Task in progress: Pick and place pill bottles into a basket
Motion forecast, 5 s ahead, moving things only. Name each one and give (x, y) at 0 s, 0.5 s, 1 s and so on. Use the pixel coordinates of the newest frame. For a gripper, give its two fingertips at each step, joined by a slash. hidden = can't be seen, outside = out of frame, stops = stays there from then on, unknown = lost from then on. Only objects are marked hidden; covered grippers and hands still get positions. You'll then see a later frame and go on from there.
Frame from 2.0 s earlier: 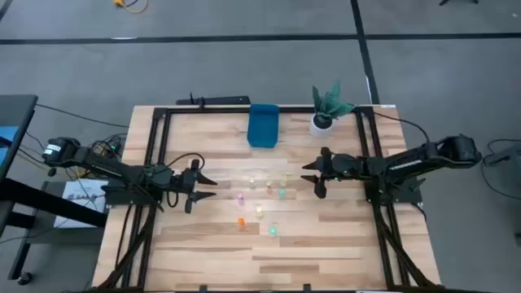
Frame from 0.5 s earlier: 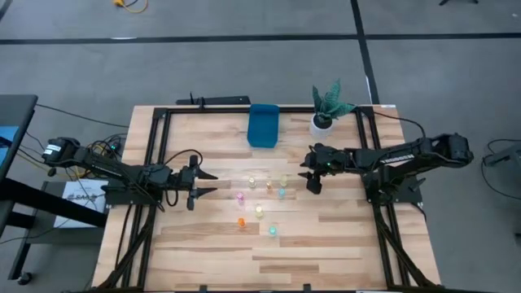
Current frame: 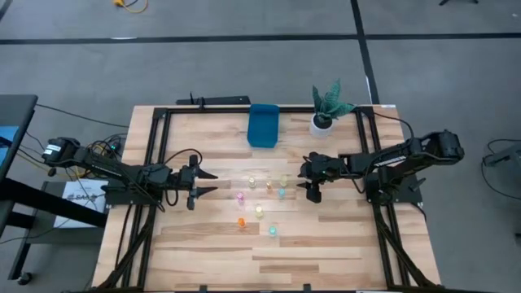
yellow-capped pill bottle: (283, 181) (283, 181) (283, 181) (283, 181) (283, 181) (283, 181) (283, 181) (280, 175) (275, 156) (270, 135) (267, 129)
robot's right gripper: (297, 185)/(298, 177) (296, 184)/(297, 176) (292, 181)/(293, 173) (291, 179)/(291, 170) (286, 183)/(287, 174) (283, 184)/(284, 174) (283, 182)/(284, 176) (281, 177)/(281, 172) (272, 146)/(272, 141) (269, 126)/(270, 121) (266, 131)/(266, 127)

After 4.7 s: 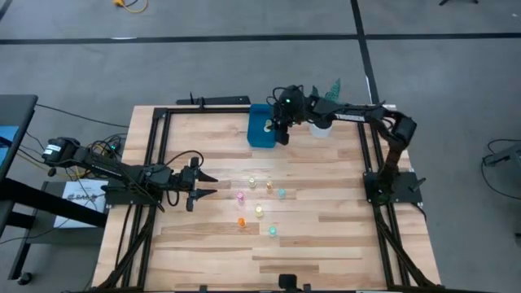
yellow-capped pill bottle: (268, 126) (267, 130) (268, 134) stops
robot's left gripper: (218, 182)/(218, 191) (218, 182)/(218, 191) (218, 182)/(218, 191) (218, 182)/(218, 191) (218, 182)/(218, 191) (218, 185)/(217, 194) (219, 191)/(217, 199) (224, 189)/(222, 198) (233, 190)/(231, 199) stops
robot's right gripper: (267, 128)/(267, 123) (266, 132)/(267, 128) (267, 135)/(267, 131) (268, 137)/(268, 131) (268, 137)/(268, 130) (267, 129)/(268, 122) (273, 140)/(273, 133) (279, 150)/(279, 145) (296, 156)/(297, 150) (299, 167)/(301, 161) (296, 169)/(298, 163)

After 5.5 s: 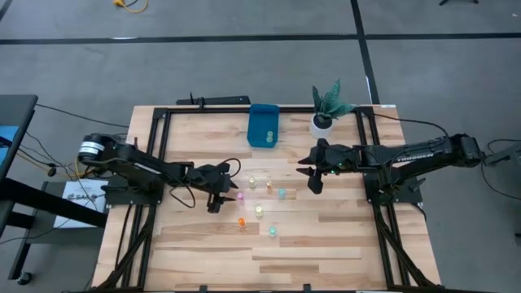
pink-capped pill bottle: (240, 199) (240, 199) (240, 198) (241, 198) (241, 198) (243, 196) (249, 193) (251, 172) (250, 142) (252, 124) (257, 128)
robot's left gripper: (238, 189)/(236, 200) (244, 189)/(241, 200) (243, 190)/(240, 201) (243, 191)/(240, 200) (242, 193)/(241, 198) (243, 193)/(241, 198) (251, 190)/(249, 195) (257, 172)/(255, 177) (252, 134)/(251, 139) (254, 117)/(254, 122) (258, 124)/(257, 129)
robot's right gripper: (296, 169)/(298, 163) (296, 169)/(298, 163) (296, 172)/(298, 166) (296, 172)/(298, 166) (296, 172)/(298, 166) (296, 172)/(298, 166) (296, 172)/(298, 166) (296, 165)/(298, 160) (296, 154)/(298, 148) (297, 141)/(300, 135) (298, 141)/(300, 135)

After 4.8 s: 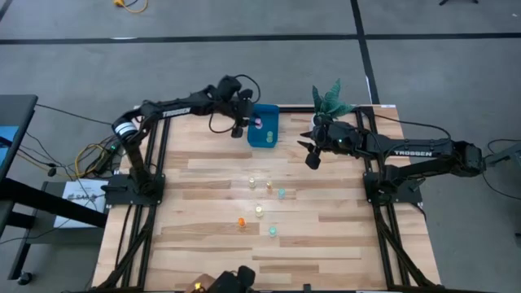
pink-capped pill bottle: (258, 124) (256, 133) stops
robot's left gripper: (259, 120)/(258, 125) (258, 130)/(256, 134) (257, 133)/(256, 137) (258, 133)/(256, 138) (257, 132)/(255, 138) (256, 138)/(254, 145) (248, 166)/(247, 173) (233, 191)/(231, 198) stops
robot's right gripper: (298, 141)/(300, 135) (298, 141)/(300, 135) (298, 142)/(300, 136) (298, 143)/(301, 137) (299, 144)/(302, 138) (299, 151)/(301, 146) (297, 175)/(298, 168) (296, 184)/(298, 174) (287, 193)/(290, 181) (280, 197)/(282, 184) (280, 196)/(282, 185)

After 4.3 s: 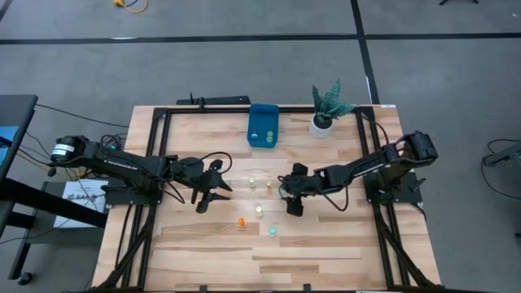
blue-capped pill bottle: (282, 194) (281, 193) (281, 193) (281, 193) (275, 168) (270, 131) (267, 114) (268, 120) (269, 123) (269, 125) hidden
robot's right gripper: (281, 198)/(283, 185) (280, 196)/(282, 183) (280, 195)/(281, 188) (280, 192)/(281, 187) (274, 171)/(275, 166) (270, 128)/(271, 123) (266, 114)/(267, 110) (268, 121)/(269, 117) (269, 124)/(270, 120) (270, 127)/(271, 123) (270, 128)/(271, 124)

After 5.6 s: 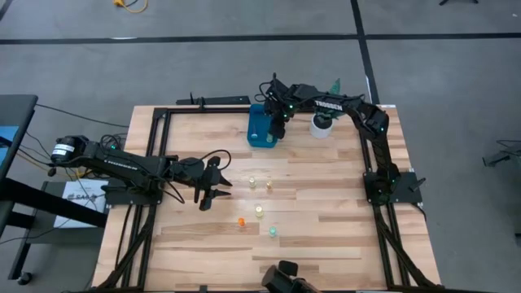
robot's left gripper: (232, 187)/(231, 194) (232, 187)/(231, 194) (232, 188)/(230, 195) (231, 195)/(229, 202) (230, 205)/(227, 212) (230, 210)/(227, 218) (231, 206)/(229, 214) (232, 203)/(230, 211) stops
robot's right gripper: (271, 128)/(272, 123) (283, 136)/(284, 132) (291, 174)/(292, 169) (288, 212)/(287, 205) (291, 228)/(292, 220) (289, 235)/(292, 229) (284, 222)/(288, 217) (285, 233)/(288, 228) (284, 243)/(286, 236) (278, 239)/(280, 233) (277, 239)/(279, 233)

